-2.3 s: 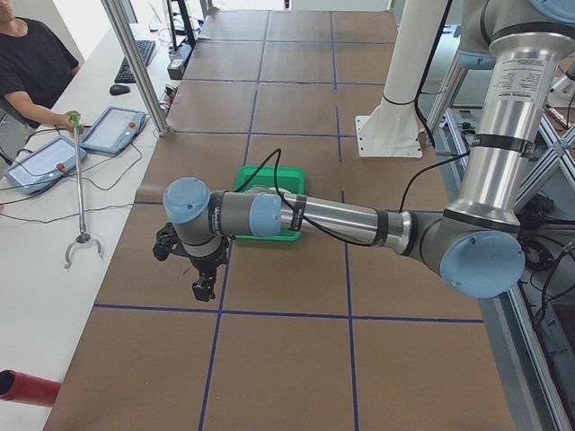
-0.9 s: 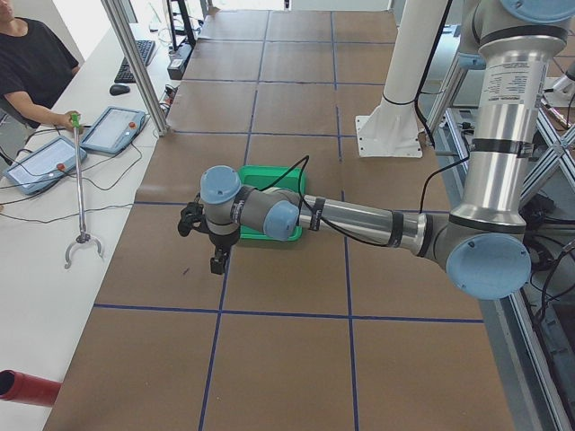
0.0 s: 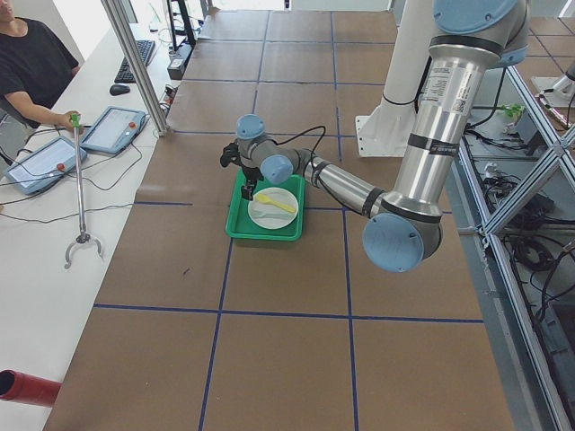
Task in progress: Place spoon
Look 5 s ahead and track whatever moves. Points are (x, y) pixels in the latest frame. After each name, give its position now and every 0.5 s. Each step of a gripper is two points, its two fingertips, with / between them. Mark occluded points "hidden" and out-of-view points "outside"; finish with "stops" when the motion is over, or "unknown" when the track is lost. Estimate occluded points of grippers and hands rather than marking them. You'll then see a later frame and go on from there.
yellow plastic spoon: (274, 203) (274, 203) (274, 203) (274, 203) (274, 203) (274, 203) (274, 203) (273, 195) (273, 183) stops
black two-finger gripper: (246, 199)/(251, 197) (253, 203)/(257, 199) (259, 206)/(263, 202) (265, 209)/(269, 204) (265, 209)/(269, 205) (267, 209)/(270, 204) (270, 207)/(272, 203) (271, 197)/(272, 194) (271, 185)/(271, 181) stops

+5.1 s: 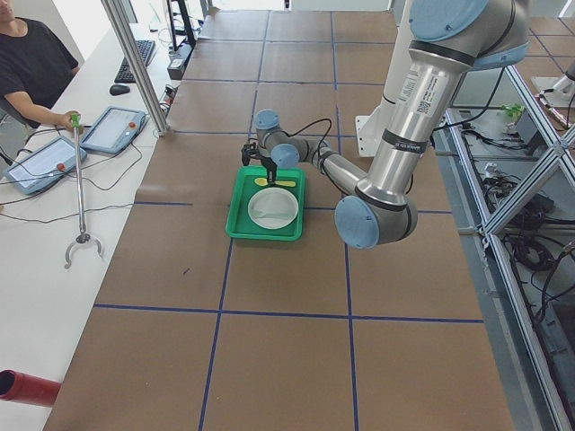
black two-finger gripper: (272, 185)/(272, 181) (244, 196)/(243, 191) (220, 221)/(220, 216) (207, 286)/(212, 282) (206, 323)/(214, 319) (217, 337)/(224, 331) (226, 347)/(233, 341) (226, 346)/(233, 340) (226, 345)/(233, 338) stops

